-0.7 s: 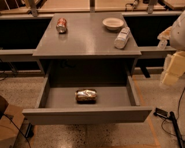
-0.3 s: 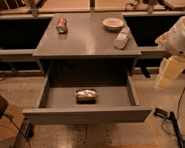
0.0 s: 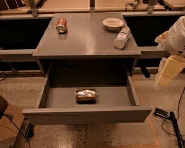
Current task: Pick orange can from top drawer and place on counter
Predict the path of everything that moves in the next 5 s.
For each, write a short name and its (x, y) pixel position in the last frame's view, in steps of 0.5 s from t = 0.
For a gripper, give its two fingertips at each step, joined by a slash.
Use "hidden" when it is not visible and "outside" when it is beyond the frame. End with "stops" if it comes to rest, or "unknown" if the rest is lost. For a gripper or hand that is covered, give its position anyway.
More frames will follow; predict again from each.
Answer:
shiny orange can: (86, 95) (86, 95) (86, 95) (86, 95) (86, 95) (86, 95) (86, 95) (86, 95) (86, 94) (87, 91) (92, 86)
robot gripper: (157, 88)/(155, 40) (147, 92)/(148, 49) (130, 94)/(134, 58) (116, 96)/(123, 64) (113, 96)/(120, 66) (107, 96)/(115, 68) (96, 94)/(105, 70) (83, 99)/(93, 77) (79, 99)/(86, 84) (80, 96)/(85, 86) (85, 90)/(89, 81)

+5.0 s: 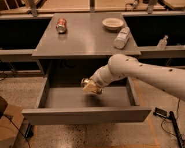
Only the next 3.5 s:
shiny orange can: (92, 86) (104, 71) (110, 60) (110, 53) (106, 51) (99, 43) (93, 36) (89, 36)
robot gripper: (85, 90)/(89, 81) (96, 75)/(100, 64) (101, 64)/(106, 53) (102, 58)/(106, 46) (98, 55)/(102, 44) (91, 47)/(96, 37) (85, 39)/(90, 29) (82, 40)/(87, 30)

